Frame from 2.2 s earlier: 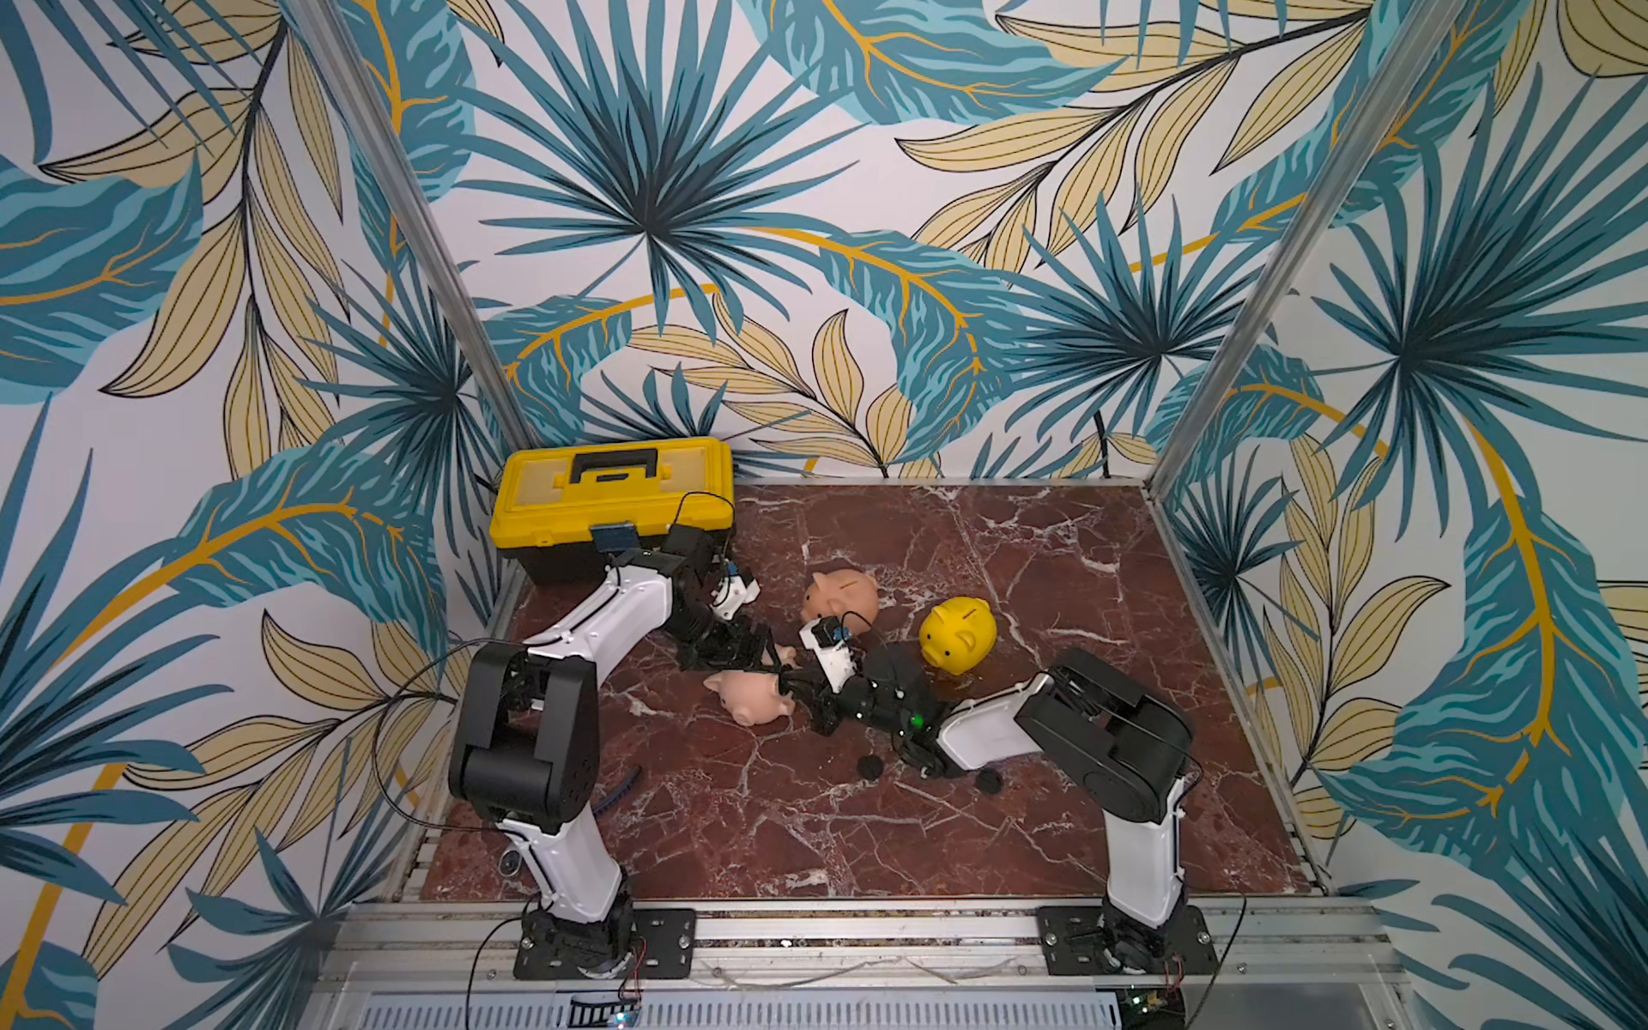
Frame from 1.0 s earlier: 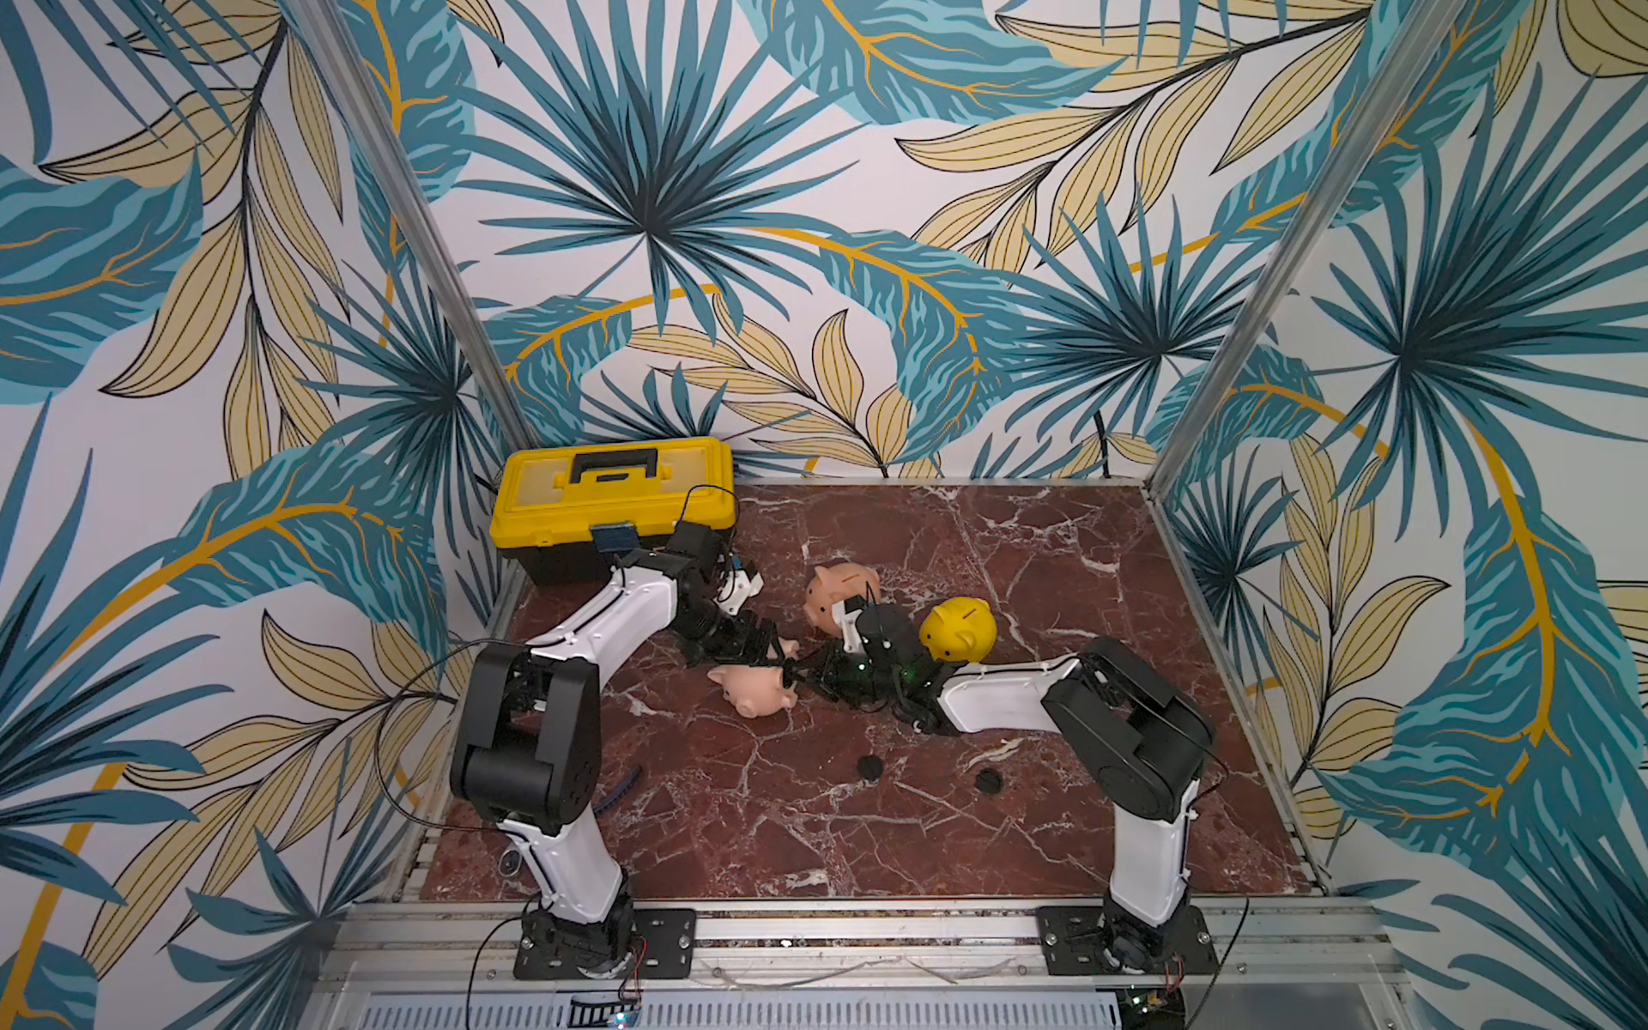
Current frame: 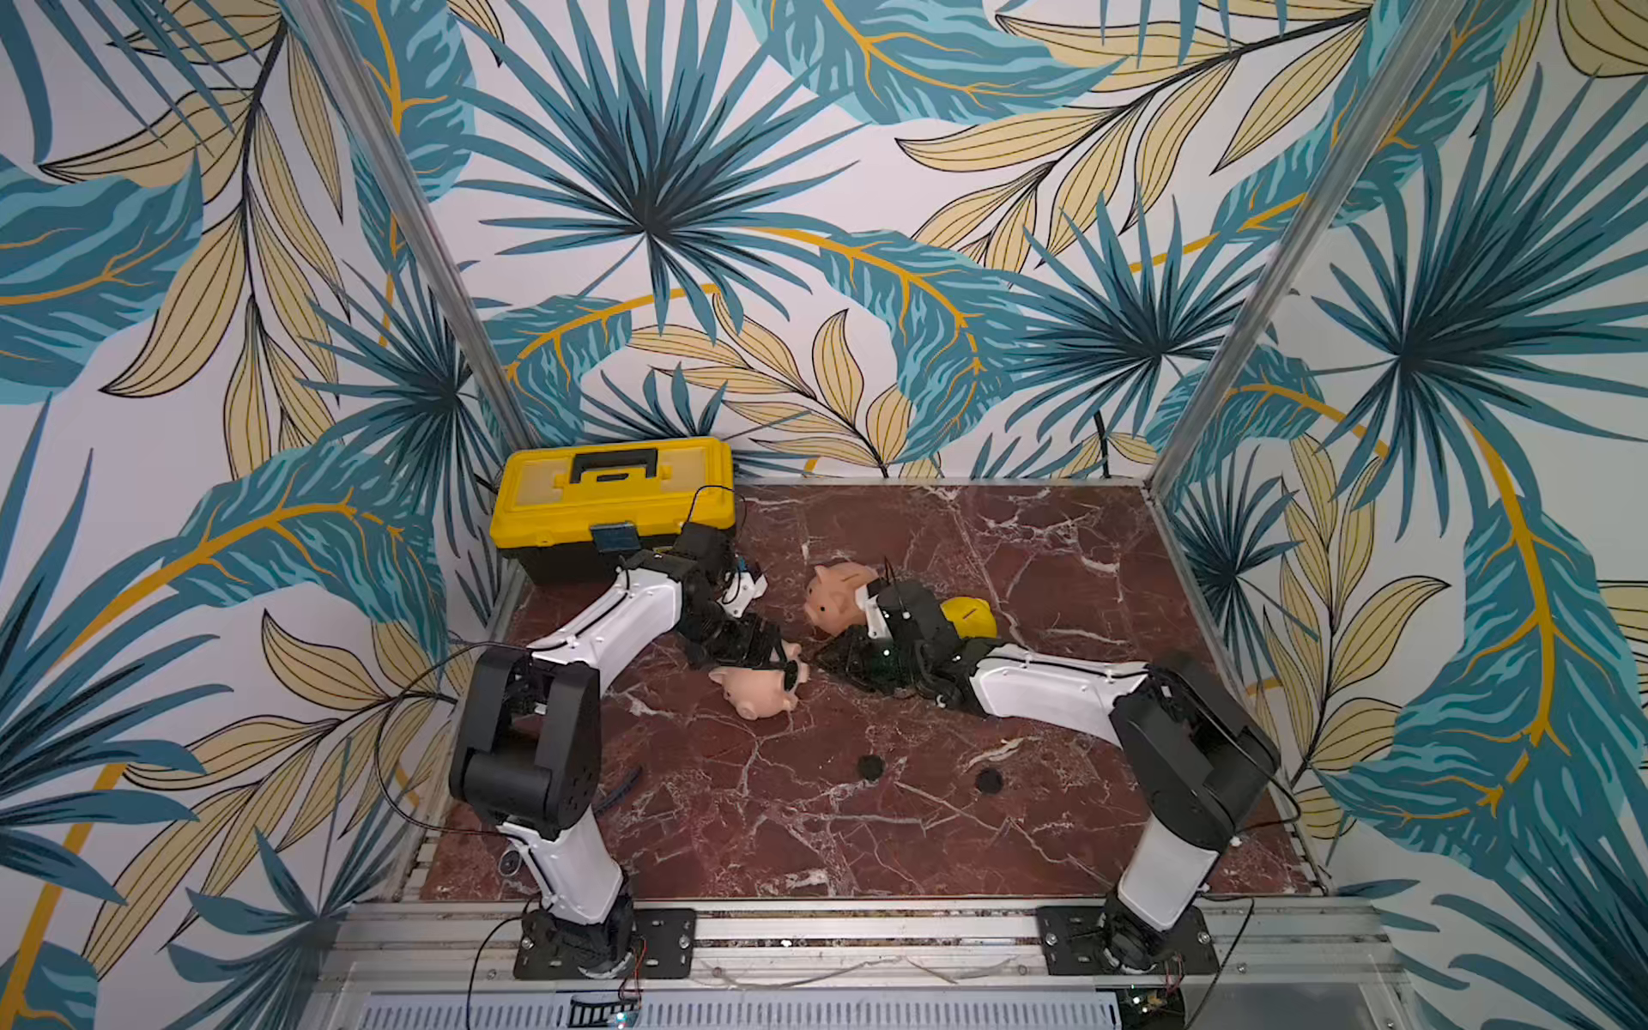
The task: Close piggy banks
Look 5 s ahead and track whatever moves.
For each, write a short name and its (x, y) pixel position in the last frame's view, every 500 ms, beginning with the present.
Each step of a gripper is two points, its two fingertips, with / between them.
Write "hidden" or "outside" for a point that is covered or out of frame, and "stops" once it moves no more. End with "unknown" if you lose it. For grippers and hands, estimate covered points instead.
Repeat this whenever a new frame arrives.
light pink piggy bank: (760, 680) (740, 661) (721, 643) (706, 628) stops
robot's left gripper: (735, 662)/(782, 665) (722, 660)/(773, 658) (683, 631)/(737, 622) (671, 615)/(731, 600) (662, 573)/(726, 559) (744, 534)/(807, 552) (812, 552)/(856, 580) (820, 540)/(855, 583) (825, 552)/(856, 595) (821, 567)/(852, 608) (826, 571)/(851, 607)
robot's right gripper: (813, 658)/(823, 664) (849, 666)/(864, 670) (893, 669)/(908, 674) (917, 667)/(935, 672) (936, 675)/(956, 680) (955, 705)/(976, 709) (953, 708)/(979, 711) (943, 705)/(972, 707) stops

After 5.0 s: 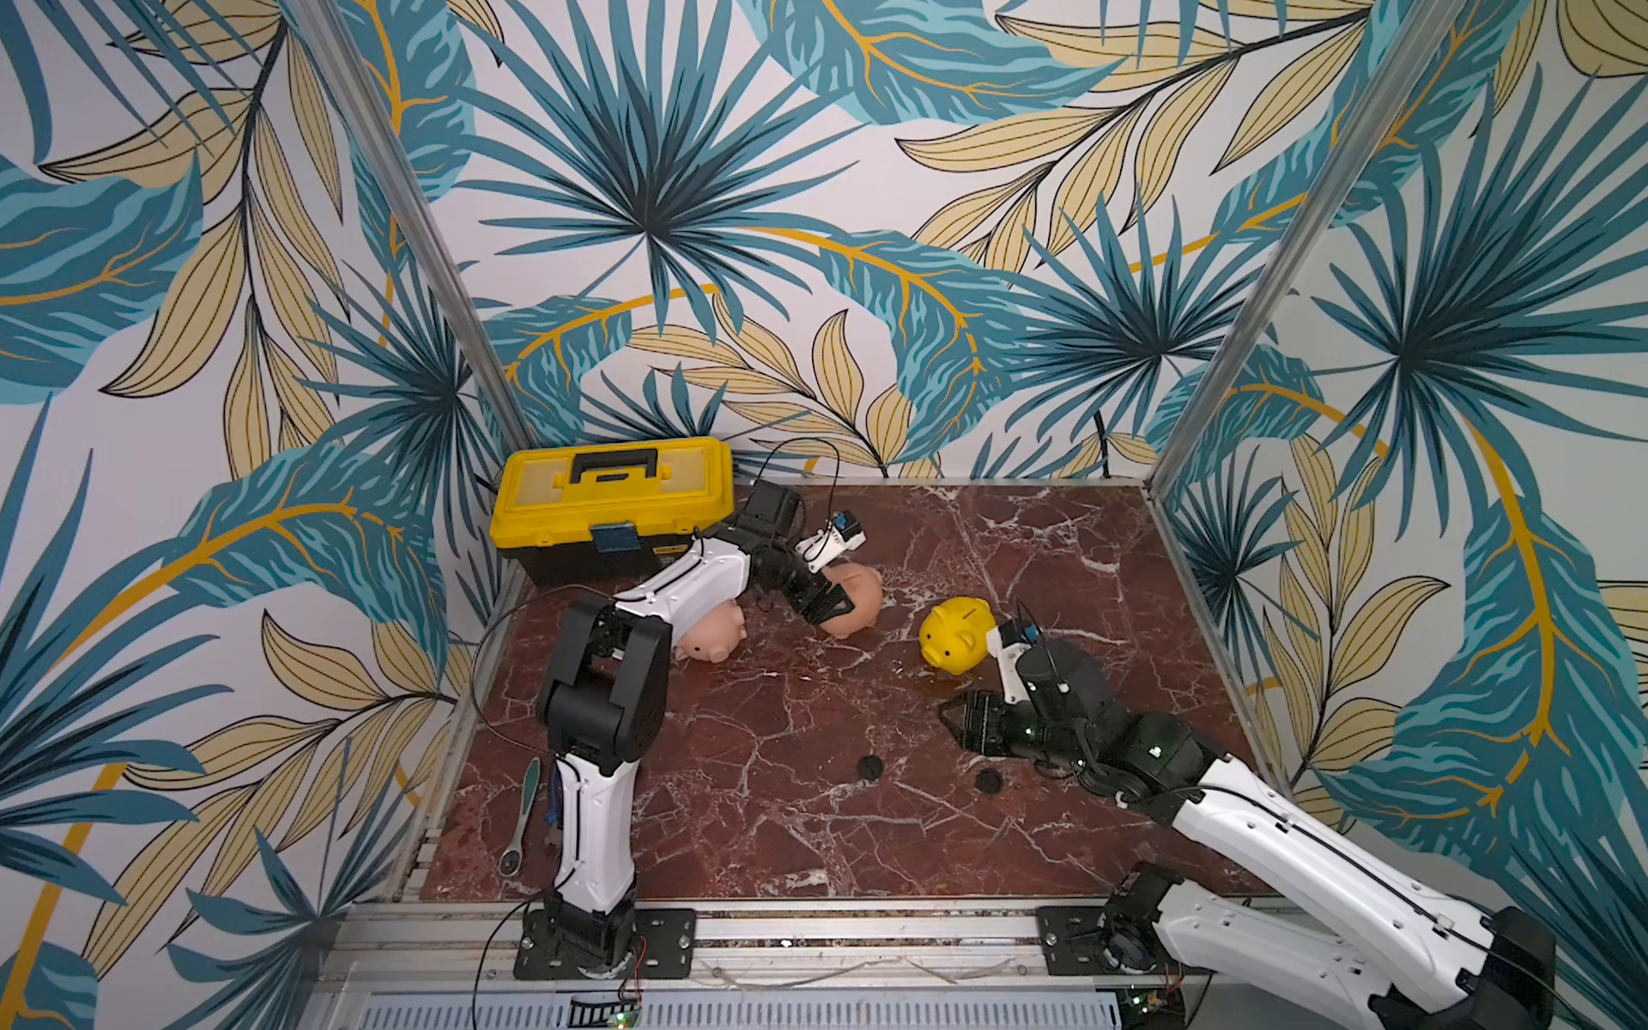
salmon pink piggy bank: (847, 600) (849, 618) (848, 643) (844, 651) (839, 653) (827, 657) (816, 660) stops
robot's left gripper: (826, 571)/(851, 607) (822, 594)/(854, 620) (812, 636)/(852, 642) (804, 659)/(848, 656) (793, 664)/(843, 662) (783, 669)/(835, 669) (778, 674)/(832, 671) (775, 656)/(830, 653) stops
robot's right gripper: (939, 711)/(971, 714) (946, 711)/(978, 714) (981, 724)/(1017, 727) (1001, 744)/(1040, 746) (1000, 745)/(1039, 748) (995, 750)/(1033, 755) (986, 755)/(1020, 763) (978, 763)/(1000, 767) (980, 776)/(996, 776) stops

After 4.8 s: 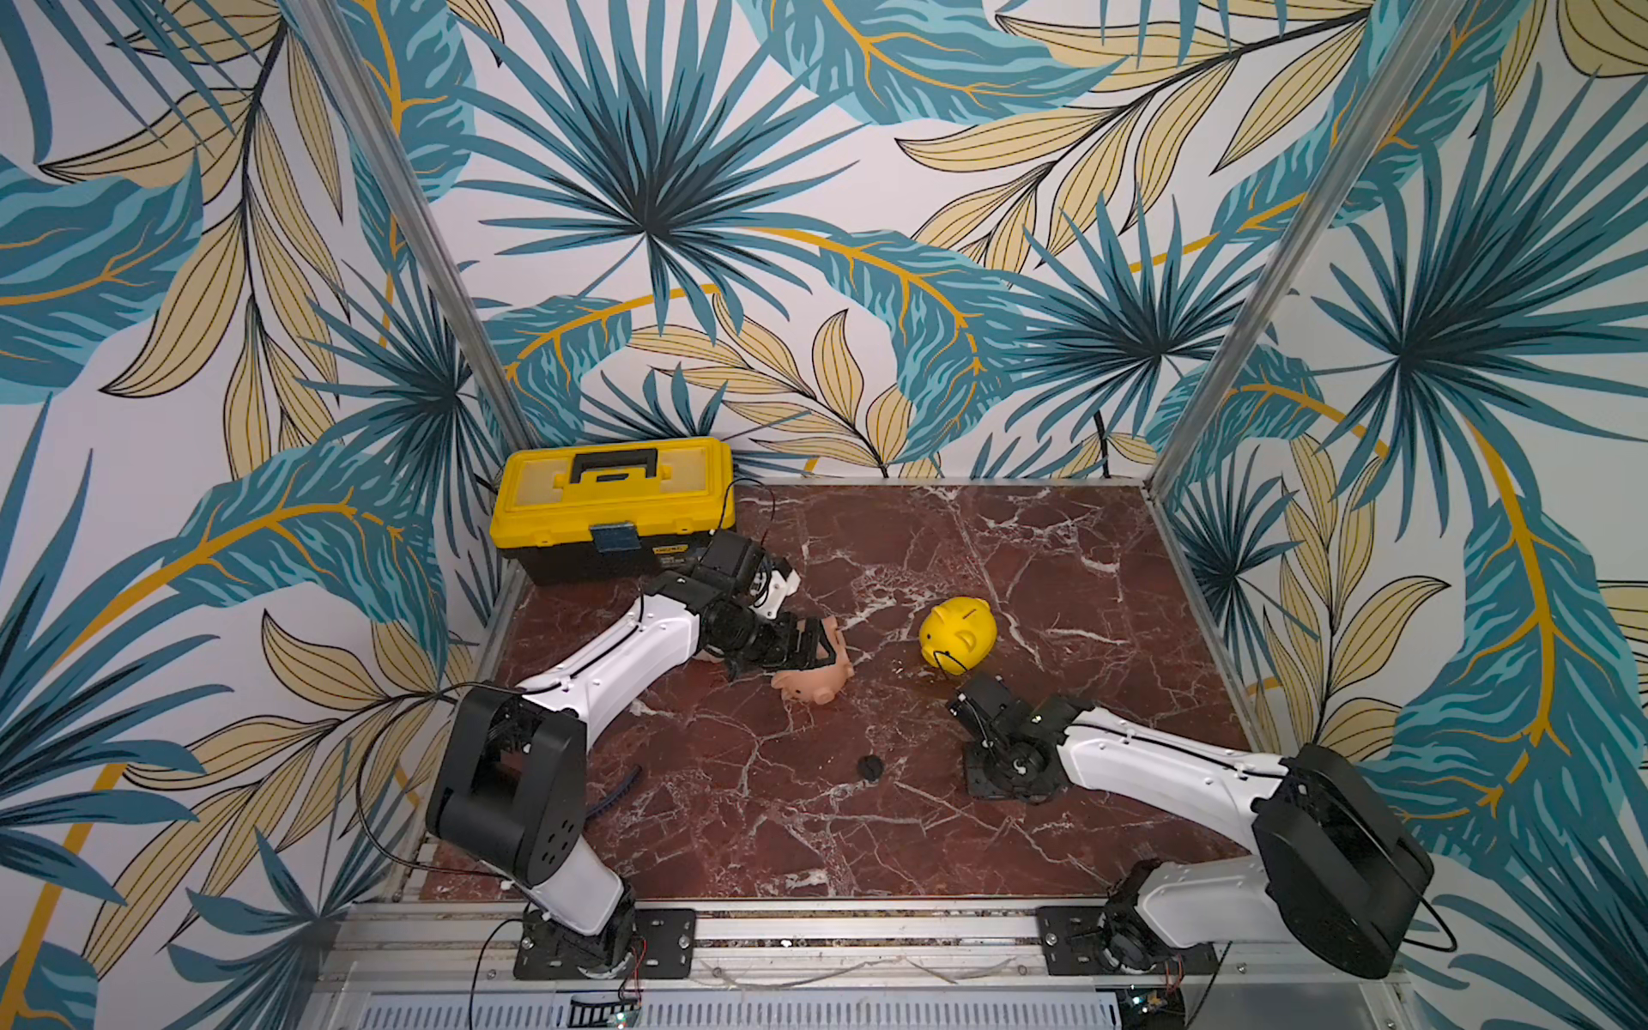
black round plug: hidden hidden hidden (958, 729) (934, 705) (925, 705) (921, 708) stops
robot's right gripper: (983, 781)/(995, 781) (986, 780)/(987, 780) (983, 780)/(984, 780) (962, 725)/(963, 725) (930, 699)/(931, 699) (925, 697)/(925, 697) stops

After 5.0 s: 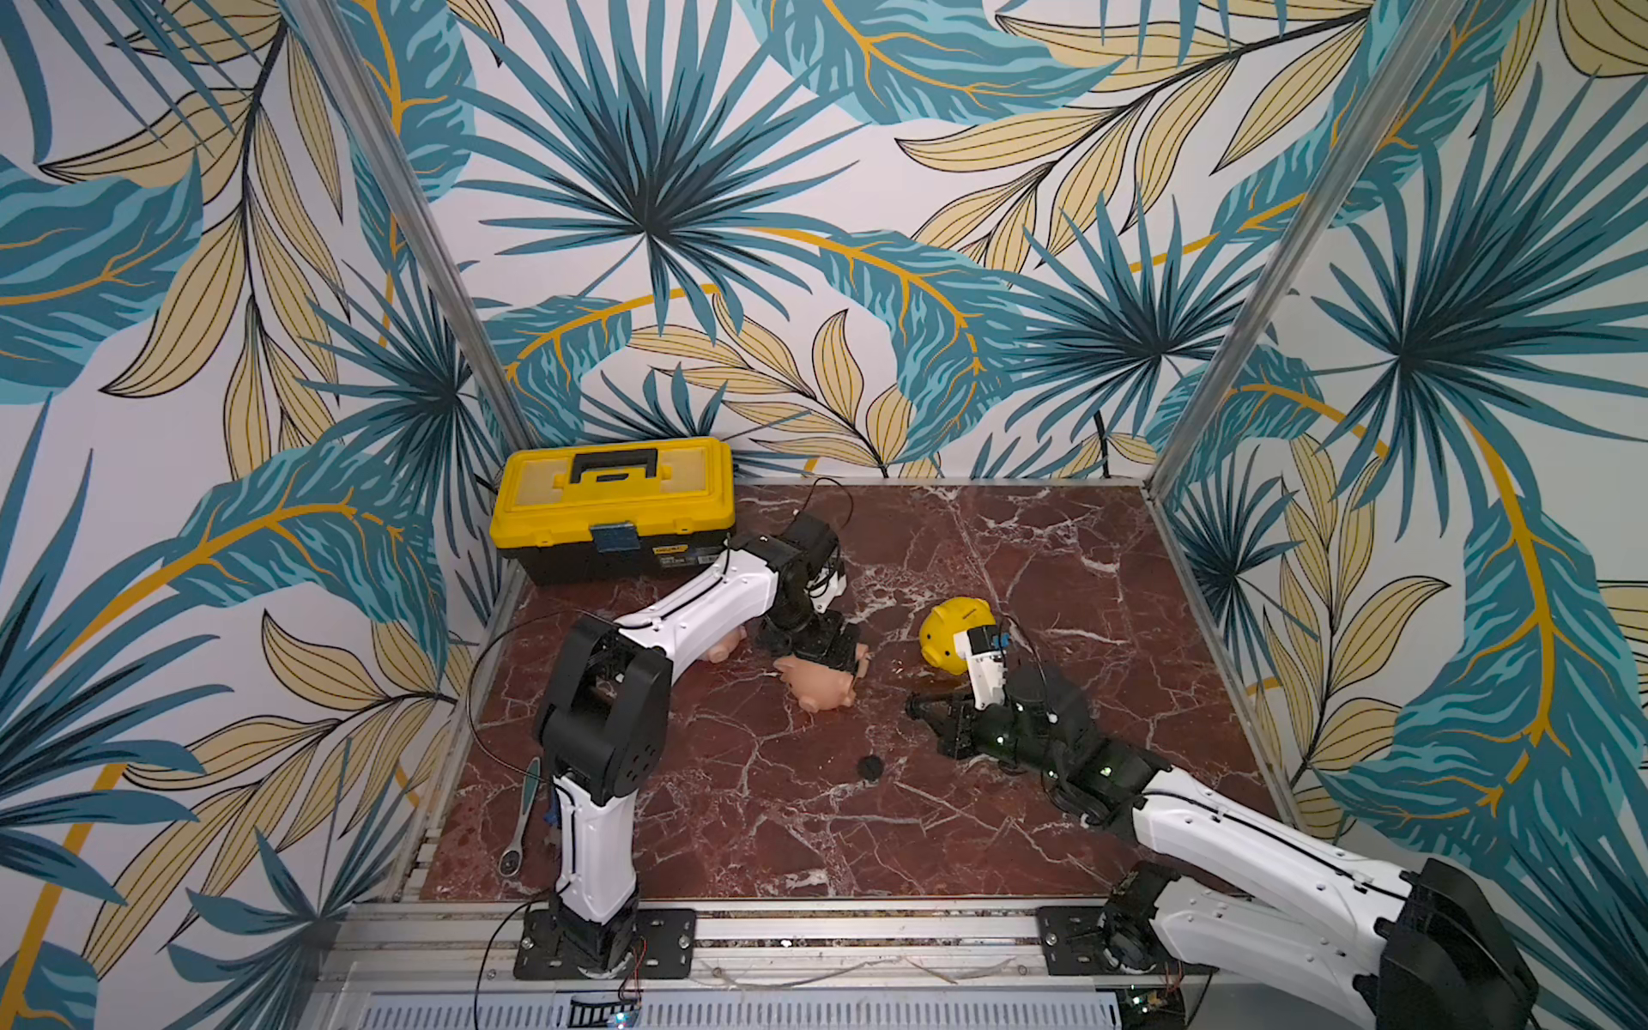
black round plug: (912, 706) (906, 698) (891, 682) (884, 681) (878, 680) (871, 678) (870, 679) (870, 685) (860, 685) stops
robot's right gripper: (914, 702)/(915, 702) (906, 694)/(907, 694) (892, 679)/(892, 679) (897, 671)/(897, 671) (879, 677)/(880, 677) (873, 675)/(873, 675) (875, 675)/(876, 675) (872, 681)/(873, 680) (864, 682)/(864, 682) stops

